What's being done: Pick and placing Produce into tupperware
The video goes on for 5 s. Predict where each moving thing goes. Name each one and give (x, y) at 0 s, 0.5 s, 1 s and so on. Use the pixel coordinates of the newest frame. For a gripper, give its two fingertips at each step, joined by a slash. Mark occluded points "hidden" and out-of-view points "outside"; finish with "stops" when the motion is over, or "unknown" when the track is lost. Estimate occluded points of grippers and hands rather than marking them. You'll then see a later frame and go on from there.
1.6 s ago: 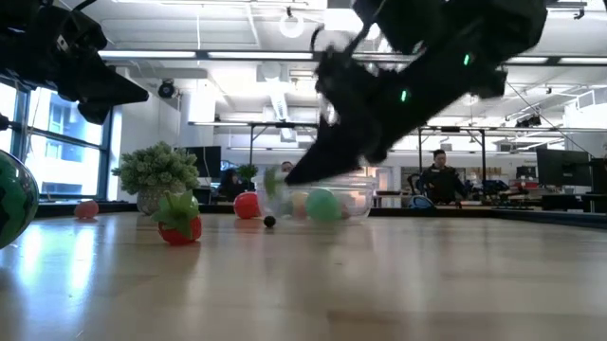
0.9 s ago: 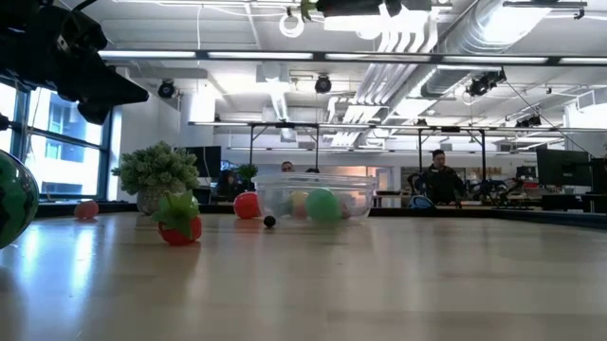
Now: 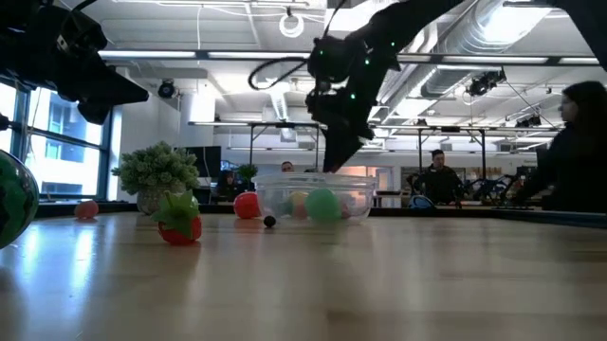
red toy strawberry: (324, 174) (322, 185) (320, 196) (318, 199) (315, 201) (312, 202) (309, 204) (305, 206) stops
robot's right gripper: (326, 169)/(330, 169) (327, 189)/(331, 189) (326, 189)/(331, 189) (326, 189)/(331, 189) (324, 188)/(329, 188) (321, 187)/(326, 188) (319, 185)/(324, 188) (318, 185)/(325, 188) (324, 143)/(330, 149) (377, 90)/(382, 97) (434, 89)/(435, 100)

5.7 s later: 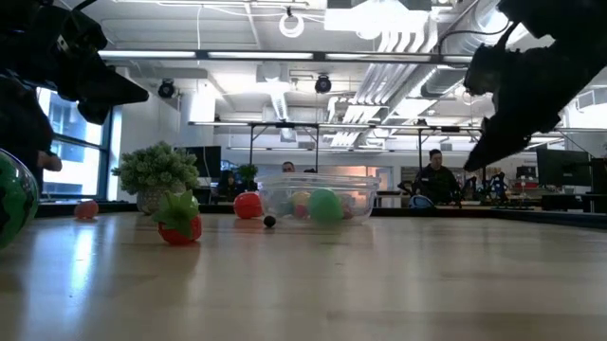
robot's left gripper: (147, 86)/(147, 85) (147, 87)/(146, 86) (147, 87)/(146, 86) (148, 85)/(147, 83) (148, 83)/(148, 81) (149, 54)/(149, 52) (154, 31)/(151, 20) (176, 122)/(172, 120) (180, 164)/(167, 167) (192, 168)/(185, 166) (189, 192)/(181, 196)
robot's right gripper: (471, 160)/(467, 170) (429, 94)/(427, 101) (447, 58)/(446, 61) stops

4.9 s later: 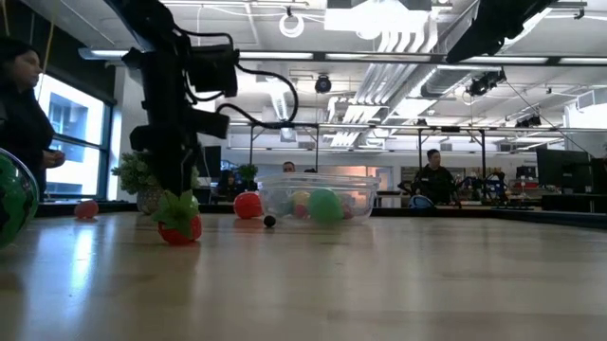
light green toy fruit: (185, 207) (185, 207) (185, 207) (186, 207) (186, 207) (190, 193) (226, 133) (267, 128) (306, 141) (321, 167) (312, 186)
robot's left gripper: (189, 188)/(180, 190) (192, 204)/(183, 210) (192, 205)/(184, 211) (193, 206)/(186, 210) (193, 206)/(186, 210) (196, 196)/(189, 195) (231, 139)/(227, 131) (296, 55)/(298, 41) (343, 98)/(348, 90) (327, 160)/(333, 157) (324, 175)/(331, 172)

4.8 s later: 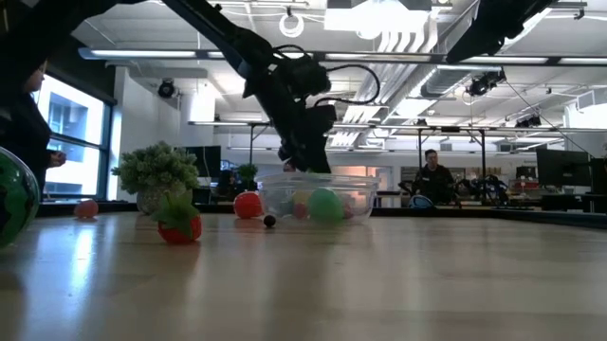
light green toy fruit: (314, 183) (309, 190) (307, 192) (307, 193) (301, 197) (293, 201) (288, 204) stops
robot's left gripper: (323, 170)/(330, 167) (327, 179)/(335, 177) (328, 179)/(335, 177) (327, 179)/(335, 177) (327, 179)/(337, 175) (319, 171)/(328, 163) (299, 121)/(308, 104) (254, 68)/(257, 50) (224, 66)/(212, 53) (169, 111)/(131, 75) (190, 159)/(138, 152)

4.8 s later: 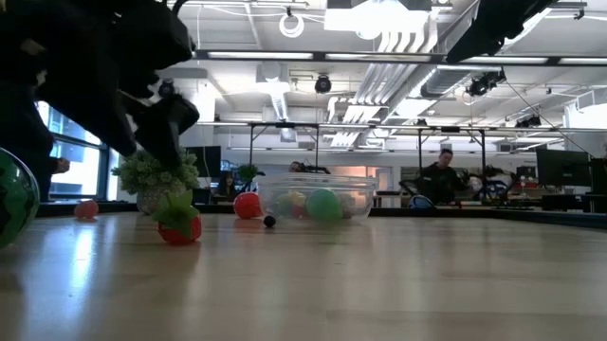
red toy strawberry: (178, 221) (178, 221) (178, 221) (181, 220) (184, 219) (185, 218) (189, 218) (197, 211) (234, 172) (317, 99) (330, 60)
robot's left gripper: (176, 147)/(132, 128) (199, 177)/(138, 180) (212, 187)/(151, 192) (216, 183)/(168, 186) (215, 210)/(166, 217) (218, 207)/(175, 213) (216, 205)/(184, 209) (218, 203)/(188, 206) (249, 169)/(226, 169) (327, 88)/(322, 87) (347, 36)/(349, 32)

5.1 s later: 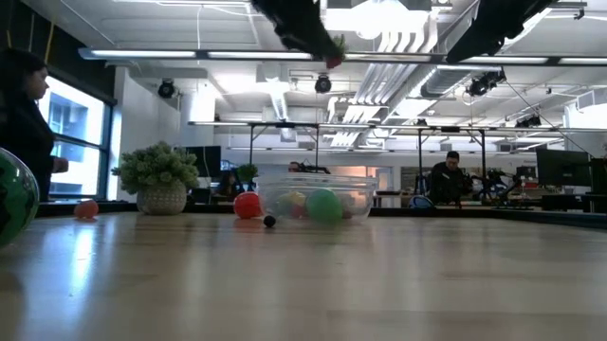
red toy strawberry: (333, 52) (298, 134) (285, 188) (286, 197) (286, 197) (284, 202) stops
robot's left gripper: (337, 44)/(340, 40) (313, 134)/(317, 129) (294, 176)/(296, 172) (295, 180)/(295, 177) (295, 179)/(296, 177) (295, 180)/(296, 176) (291, 162)/(294, 152) (244, 114)/(248, 98) (217, 58)/(210, 38) (229, 99)/(220, 89) (245, 156)/(239, 151)

